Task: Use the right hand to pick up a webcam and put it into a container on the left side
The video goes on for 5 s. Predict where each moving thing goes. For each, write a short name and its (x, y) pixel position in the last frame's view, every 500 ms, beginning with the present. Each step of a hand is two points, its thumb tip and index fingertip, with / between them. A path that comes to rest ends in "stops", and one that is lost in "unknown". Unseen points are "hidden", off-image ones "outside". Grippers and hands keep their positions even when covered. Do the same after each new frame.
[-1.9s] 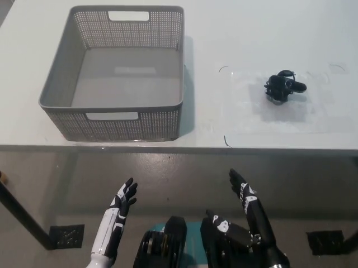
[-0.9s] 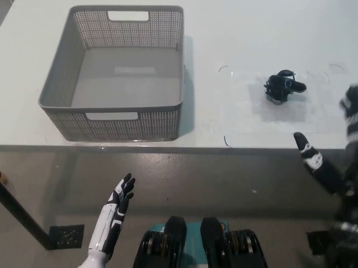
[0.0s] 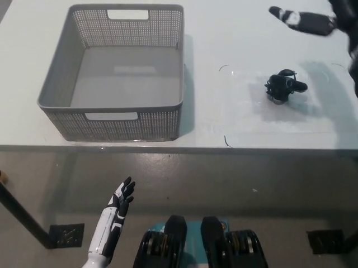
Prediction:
left robot hand: (125, 201)/(130, 178) (125, 203)/(130, 180) (124, 209)/(128, 186) (123, 211)/(128, 188) (121, 211)/(127, 188) (120, 210)/(125, 187) (119, 209)/(125, 187) (120, 208)/(125, 185) (120, 203)/(126, 180) (120, 198)/(126, 175) (119, 197)/(125, 174)
right robot hand: (271, 9)/(302, 0) (247, 10)/(268, 0) (230, 48)/(249, 11) (238, 61)/(254, 27) (245, 66)/(260, 35) (249, 71)/(264, 41) (257, 83)/(272, 54) (263, 92)/(278, 65) (260, 98)/(275, 71) (261, 106)/(272, 83) (277, 97)/(281, 80)

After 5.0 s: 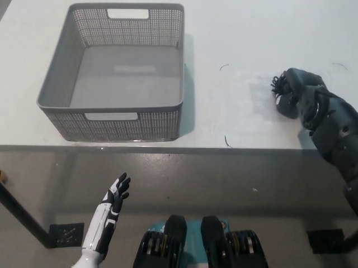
black webcam with coiled cable: (289, 90) (289, 56) hidden hidden (111, 15) (119, 53) (91, 105) (97, 105) stops
left robot hand: (119, 197)/(125, 174) (120, 196)/(126, 173) (121, 194)/(128, 170) (129, 195)/(135, 170) (134, 197)/(141, 172) (137, 198)/(144, 173) (138, 198)/(145, 172) (140, 201)/(147, 174) (138, 212)/(145, 186) (136, 220)/(142, 196) (131, 220)/(137, 197)
right robot hand: (277, 97)/(281, 80) (275, 62)/(279, 45) (263, 2)/(267, 0) (172, 0)/(175, 0) (111, 17)/(112, 0) (110, 62)/(108, 38) (108, 82)/(118, 39) (120, 55)/(132, 3) (148, 47)/(179, 1) (206, 105)/(243, 44) (239, 185)/(274, 126)

